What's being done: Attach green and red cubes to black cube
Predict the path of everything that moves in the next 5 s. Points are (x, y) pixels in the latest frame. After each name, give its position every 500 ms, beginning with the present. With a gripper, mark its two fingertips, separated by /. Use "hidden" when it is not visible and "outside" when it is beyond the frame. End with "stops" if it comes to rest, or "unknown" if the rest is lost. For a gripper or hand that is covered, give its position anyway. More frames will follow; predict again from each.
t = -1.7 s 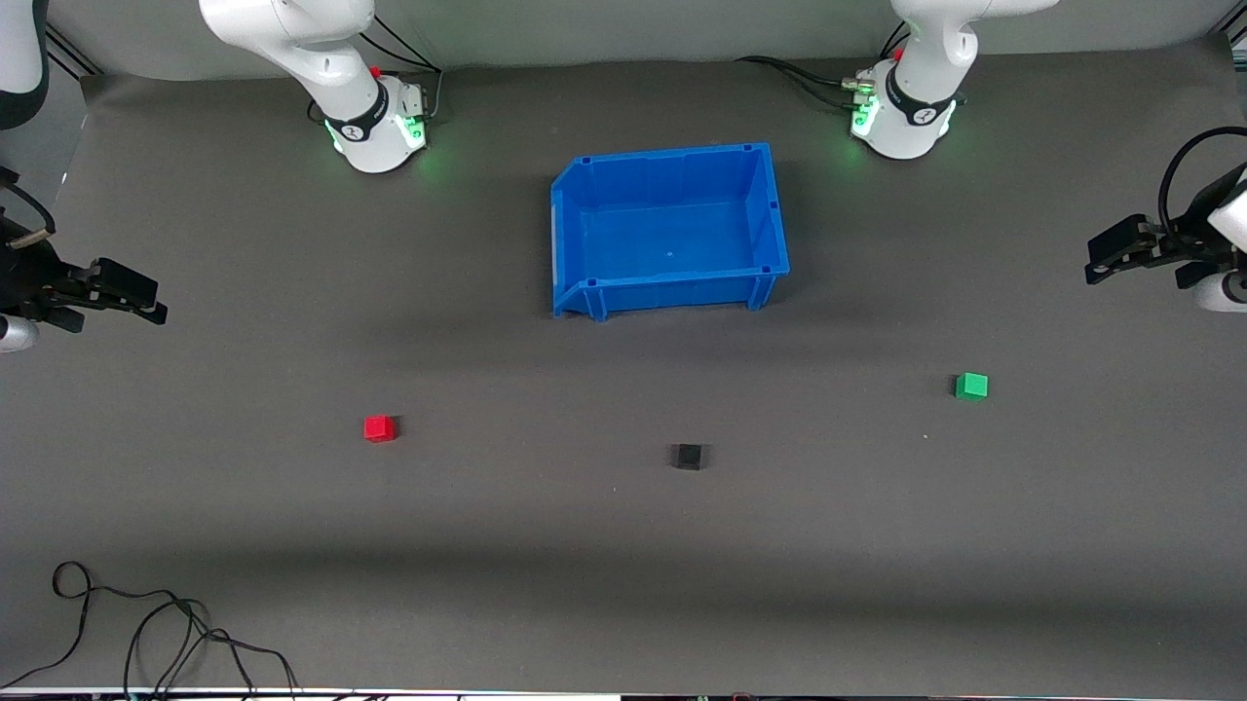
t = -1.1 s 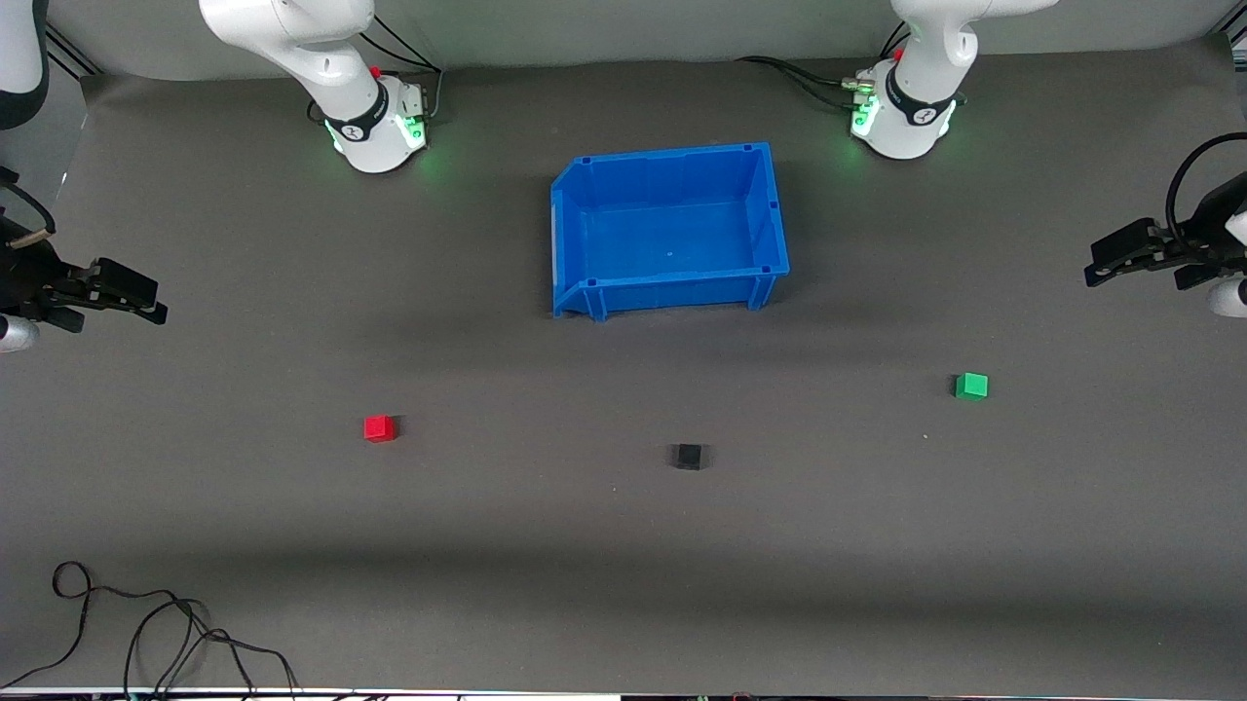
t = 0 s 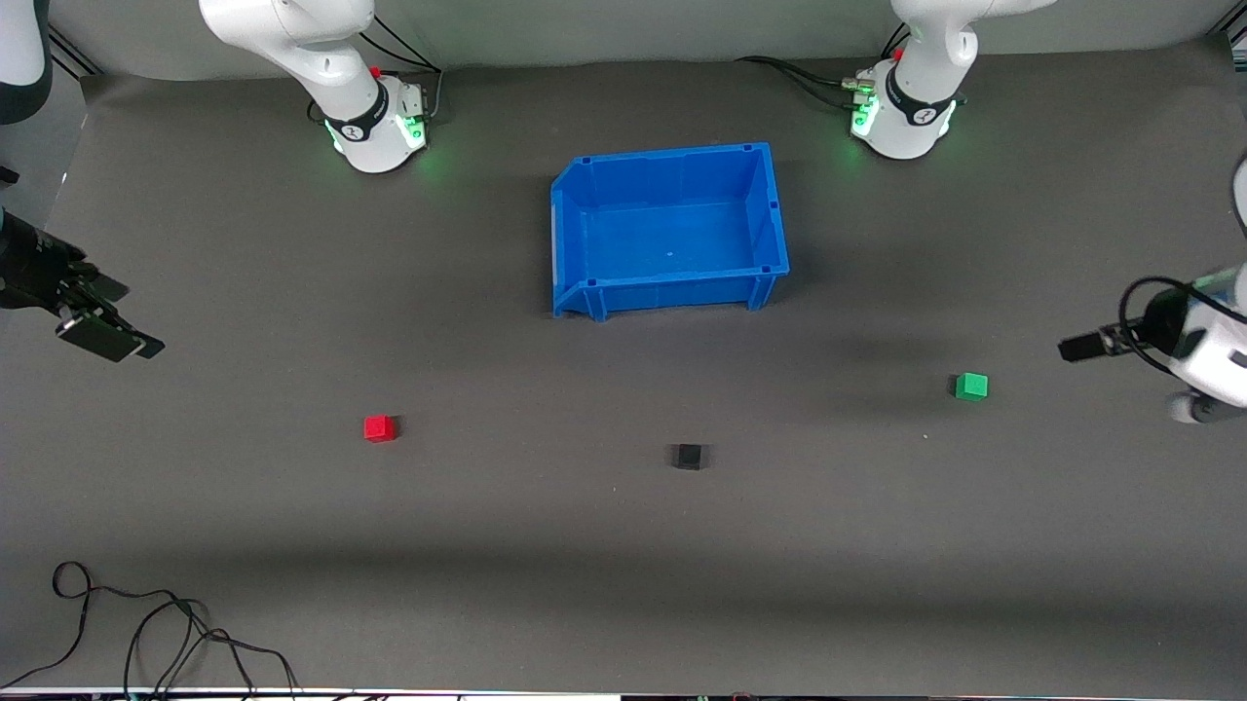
red cube: (380, 428) (380, 428) (380, 428) (380, 428) (380, 428) (380, 428) (380, 428) (380, 428) (380, 428) (385, 436) (407, 449)
green cube: (972, 386) (972, 386) (972, 386) (972, 386) (972, 386) (971, 386) (969, 386) (979, 395) (989, 409) (986, 418) (967, 427)
robot's left gripper: (1064, 350)/(1131, 335) (1098, 390)/(1130, 338) (1054, 426)/(1051, 372) (1004, 423)/(996, 371) (975, 405)/(977, 358) (967, 407)/(969, 362) (963, 400)/(965, 375) (971, 408)/(971, 387) (989, 424)/(988, 401) (979, 432)/(978, 409) (972, 442)/(971, 419)
robot's right gripper: (124, 298)/(156, 349) (173, 307)/(169, 376) (243, 341)/(236, 409) (303, 382)/(295, 445) (338, 393)/(333, 447) (361, 401)/(354, 451) (366, 402)/(360, 451) (371, 405)/(366, 453) (378, 413)/(375, 448) (378, 426)/(375, 447) (409, 439)/(407, 461)

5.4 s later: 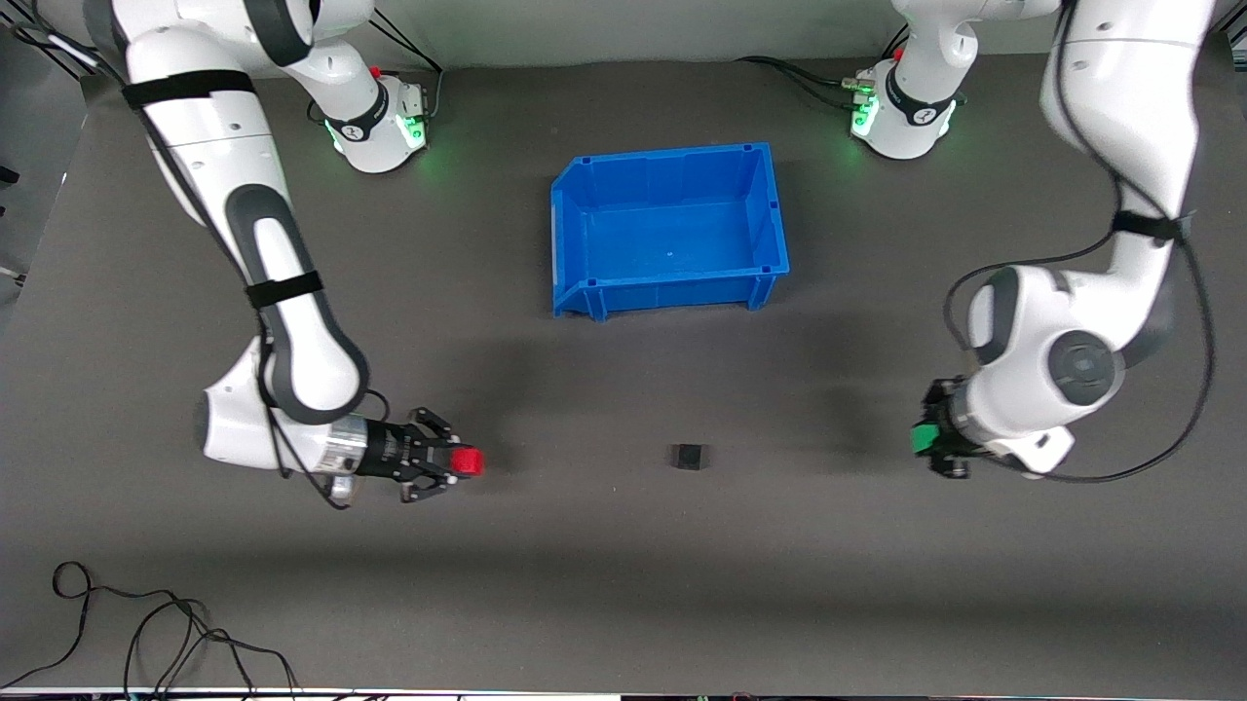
red cube: (466, 461) (535, 460) (592, 458) (626, 454) (661, 450) stops
green cube: (926, 438) (856, 457) (799, 468) (767, 465) (735, 461) (723, 463) (713, 461) stops
robot's left gripper: (919, 455)/(917, 431) (837, 483)/(832, 459) (785, 476)/(782, 454) (765, 475)/(762, 453) (732, 474)/(729, 453) (719, 478)/(716, 456) (710, 476)/(708, 454) (709, 471)/(707, 450) (709, 472)/(707, 449) (705, 484)/(700, 432) (760, 500)/(751, 444)
robot's right gripper: (470, 451)/(468, 475) (547, 448)/(546, 472) (601, 451)/(599, 474) (638, 447)/(635, 469) (662, 441)/(659, 463) (661, 441)/(658, 463) (667, 442)/(664, 464) (668, 444)/(666, 465) (668, 444)/(666, 466) (669, 446)/(667, 468) (670, 445)/(665, 479)

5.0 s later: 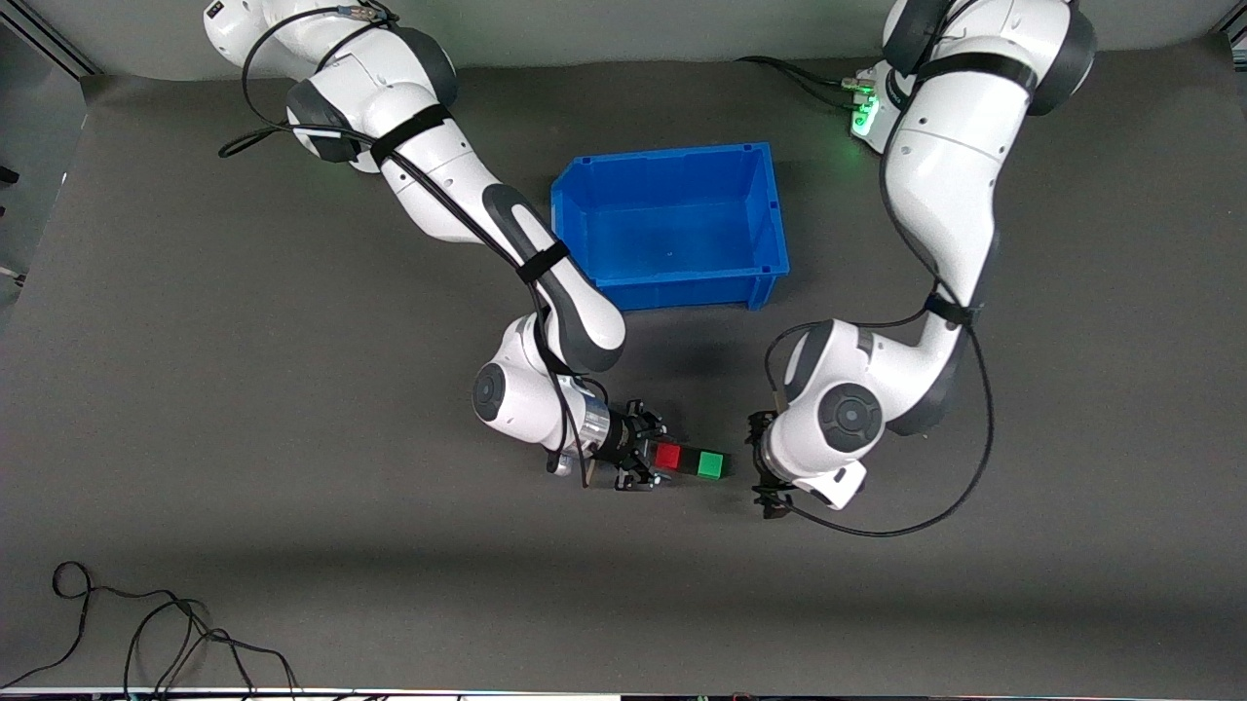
robot's left gripper: (755, 499)/(747, 445) (863, 501)/(862, 442) (951, 478)/(970, 419) (968, 422)/(1025, 387) (1015, 387)/(1081, 364) (1014, 332)/(1085, 315) (1044, 323)/(1123, 313) (1068, 320)/(1146, 317) (1067, 327)/(1147, 326) (1079, 339)/(1165, 343) (1086, 342)/(1172, 345)
robot's right gripper: (669, 445)/(665, 477) (655, 444)/(647, 499) (556, 445)/(557, 506) (403, 417)/(421, 477) (268, 372)/(304, 421) (146, 345)/(202, 375) (82, 328)/(151, 335) (68, 321)/(142, 320) (76, 317)/(150, 315) stops

